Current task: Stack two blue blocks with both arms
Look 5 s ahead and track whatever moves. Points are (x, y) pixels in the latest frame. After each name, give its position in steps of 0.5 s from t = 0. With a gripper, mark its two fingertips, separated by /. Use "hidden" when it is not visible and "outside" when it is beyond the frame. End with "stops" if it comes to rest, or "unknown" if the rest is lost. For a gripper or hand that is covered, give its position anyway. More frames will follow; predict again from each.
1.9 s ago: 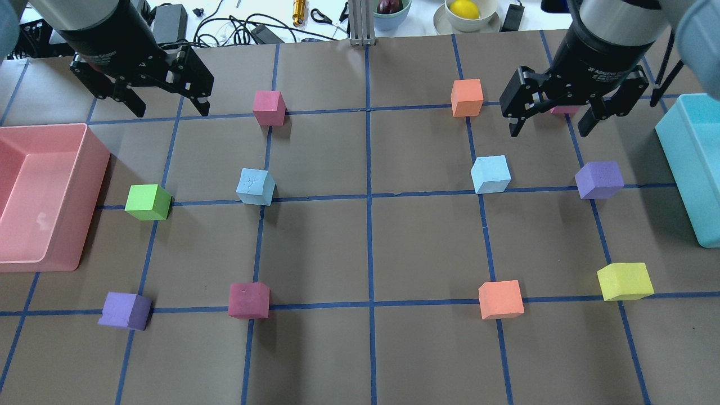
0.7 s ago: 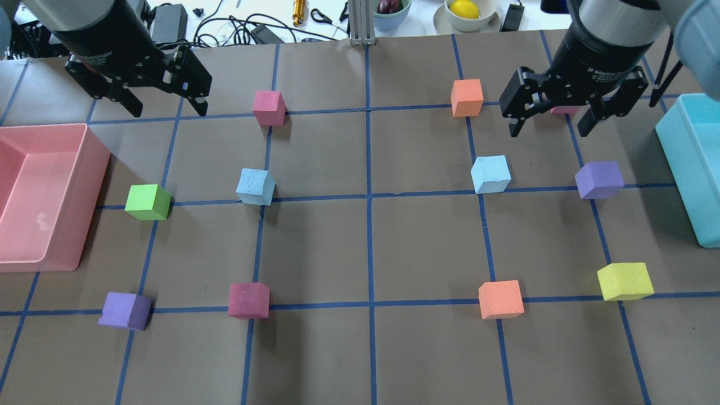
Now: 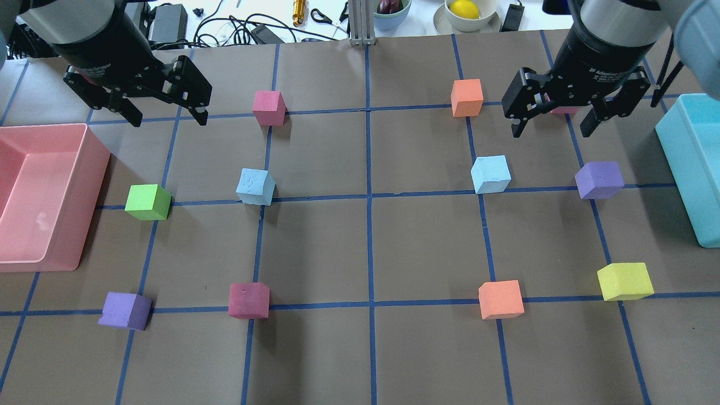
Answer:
light blue block: (491, 174) (491, 174) (491, 174) (491, 174) (491, 174) (491, 174) (492, 171) (489, 164) (451, 130) (407, 130) (372, 140)
robot's left gripper: (144, 122)/(204, 121) (156, 124)/(213, 121) (185, 127)/(235, 125) (211, 149)/(254, 147) (234, 175)/(273, 175) (243, 189)/(280, 191) (246, 189)/(276, 192) (244, 183)/(274, 185) (244, 182)/(275, 183) (246, 186)/(277, 186) (248, 192)/(276, 191)
robot's right gripper: (517, 132)/(580, 132) (518, 132)/(581, 132) (516, 134)/(578, 133) (502, 122)/(552, 122) (489, 138)/(533, 135) (480, 161)/(520, 157) (477, 171)/(514, 168) (479, 162)/(503, 160) (440, 128)/(465, 127) (383, 127)/(407, 128) (363, 136)/(386, 137)

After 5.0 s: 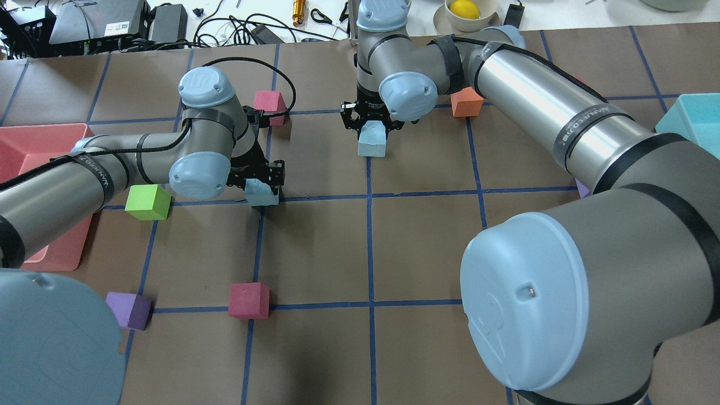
light blue block: (262, 189) (263, 175) (264, 161) (265, 150) (290, 127) (314, 120) (338, 125) (359, 130) (365, 133) stops
robot's left gripper: (248, 192)/(276, 191) (251, 187)/(272, 187) (254, 166)/(275, 164) (255, 153)/(276, 151) (269, 128)/(291, 125) (323, 122)/(346, 118) (343, 130)/(366, 127) (350, 133)/(372, 130) (355, 137)/(376, 134) (354, 138)/(388, 133) (330, 121)/(371, 117)
robot's right gripper: (363, 136)/(386, 136) (361, 141)/(383, 141) (354, 138)/(390, 139) (373, 112)/(413, 114) (439, 100)/(486, 99) (501, 131)/(556, 128) (518, 132)/(577, 129) (512, 140)/(572, 139) stops

